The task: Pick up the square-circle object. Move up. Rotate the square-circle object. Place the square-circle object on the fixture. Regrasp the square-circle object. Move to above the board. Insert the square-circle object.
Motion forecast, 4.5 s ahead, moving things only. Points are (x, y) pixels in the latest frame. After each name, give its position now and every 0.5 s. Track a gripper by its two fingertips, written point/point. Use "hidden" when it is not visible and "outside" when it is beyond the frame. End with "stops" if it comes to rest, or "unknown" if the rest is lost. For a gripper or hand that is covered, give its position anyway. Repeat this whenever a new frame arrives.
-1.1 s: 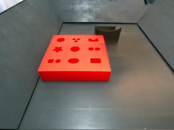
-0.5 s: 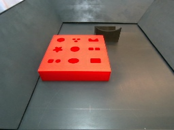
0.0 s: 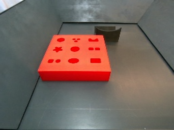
blue two-pronged square-circle peg: hidden hidden hidden (65, 7) (57, 16) (51, 33) (49, 42) (49, 44) (50, 46) (51, 49)
gripper: outside outside outside outside (66, 16)/(51, 16) (57, 32)/(44, 33) (57, 41)/(45, 42) (57, 44)/(45, 44) (58, 45)/(46, 45) (59, 47)/(47, 47)

